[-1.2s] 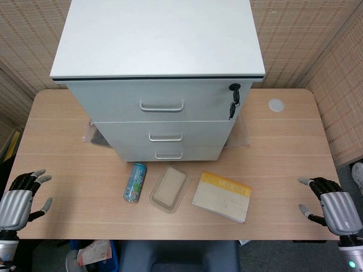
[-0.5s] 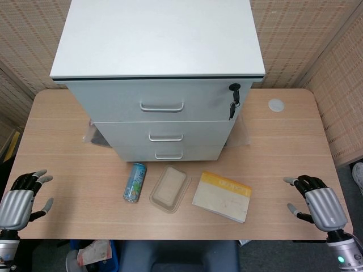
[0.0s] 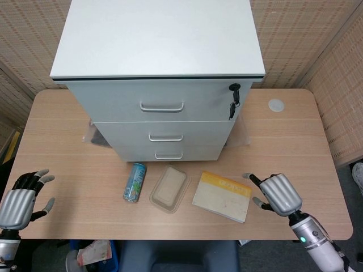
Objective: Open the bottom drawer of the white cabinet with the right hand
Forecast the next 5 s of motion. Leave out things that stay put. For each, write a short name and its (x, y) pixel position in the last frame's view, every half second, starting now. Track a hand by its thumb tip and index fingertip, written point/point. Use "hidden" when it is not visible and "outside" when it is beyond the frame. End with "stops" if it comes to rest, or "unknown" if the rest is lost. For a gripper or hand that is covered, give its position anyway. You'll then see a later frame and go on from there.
white drawer with handle: (168, 153) (168, 153) (168, 153) (168, 153) (168, 153) (168, 154) (169, 156) (171, 162) (172, 167) (171, 171) (171, 173)
blue and white toothpaste box: hidden hidden hidden hidden hidden hidden hidden hidden (178, 153) (178, 160) (178, 163)
right robot hand: (254, 198)/(243, 175) (228, 191)/(212, 164) (208, 187)/(190, 159) (199, 184)/(182, 158) (195, 182)/(180, 156) (194, 182)/(179, 157) (198, 187)/(181, 162) (202, 197)/(184, 172) (205, 207)/(185, 183) (208, 216)/(187, 195) (211, 222)/(188, 200)

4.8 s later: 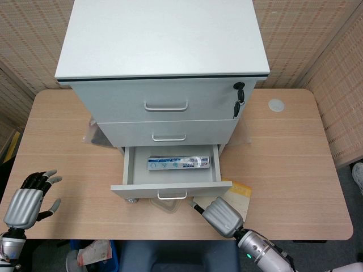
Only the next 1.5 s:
right robot hand: (210, 222)/(190, 202) (212, 223)/(184, 197) (231, 202)/(211, 173) (262, 188)/(250, 156)

